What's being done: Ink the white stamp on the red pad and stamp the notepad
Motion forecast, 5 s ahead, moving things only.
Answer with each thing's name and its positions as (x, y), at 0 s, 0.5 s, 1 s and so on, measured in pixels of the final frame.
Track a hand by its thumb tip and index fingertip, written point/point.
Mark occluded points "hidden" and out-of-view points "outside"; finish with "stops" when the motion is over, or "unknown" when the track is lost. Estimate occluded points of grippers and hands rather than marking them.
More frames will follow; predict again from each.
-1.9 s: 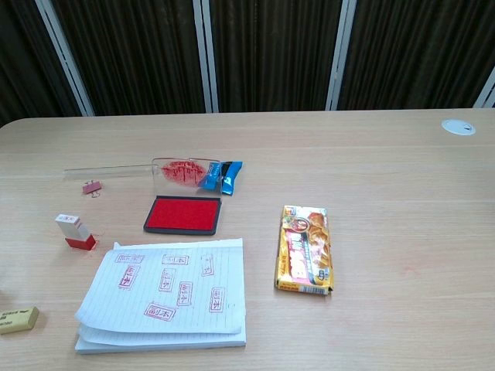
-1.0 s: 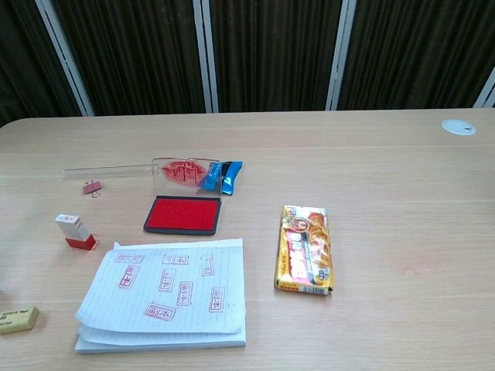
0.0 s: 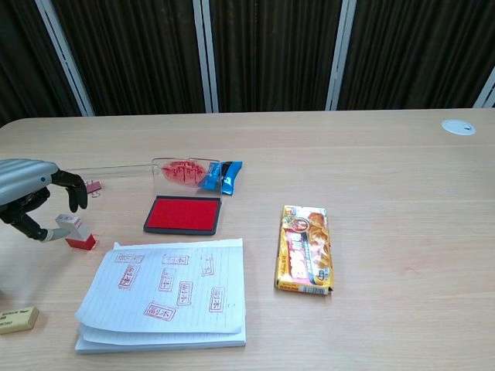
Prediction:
white stamp with red base: (76, 233) (76, 233) (76, 233) (84, 219) (140, 194) (167, 192) (170, 200) (170, 202) (166, 202) (166, 185) (149, 199)
robot hand: (68, 232)/(84, 207) (71, 230)/(80, 215) (73, 229)/(77, 220) (81, 213)/(84, 205) (139, 188)/(141, 181) (167, 186)/(169, 179) (172, 195)/(174, 188) (171, 199)/(173, 190) (167, 200)/(168, 190) (165, 182)/(166, 172) (145, 197)/(149, 184)

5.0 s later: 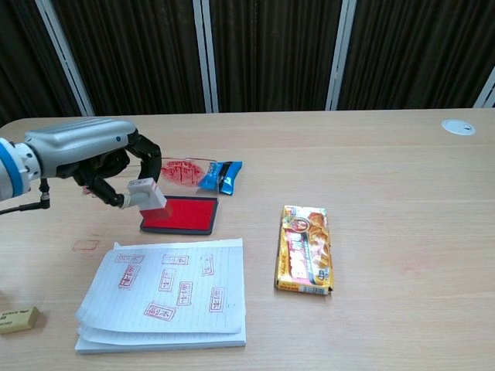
white stamp with red base: (149, 199) (109, 268) (111, 287) (111, 290) (112, 301) (111, 302) (111, 298) (110, 276) (88, 211) (77, 218) (81, 230)
robot hand: (145, 197)/(149, 184) (102, 267)/(111, 250) (104, 285)/(112, 269) (106, 289)/(113, 273) (108, 304)/(114, 287) (109, 307)/(115, 289) (108, 303)/(115, 284) (105, 280)/(113, 261) (85, 213)/(91, 196) (77, 219)/(80, 205) (78, 229)/(82, 216)

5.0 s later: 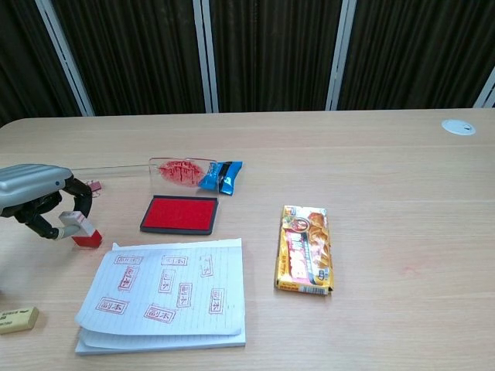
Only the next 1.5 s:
white stamp with red base: (81, 230) (84, 227) (80, 230) (73, 236)
robot hand: (78, 229)/(82, 216) (75, 234)/(94, 212) (66, 239)/(87, 216) (56, 235)/(79, 210)

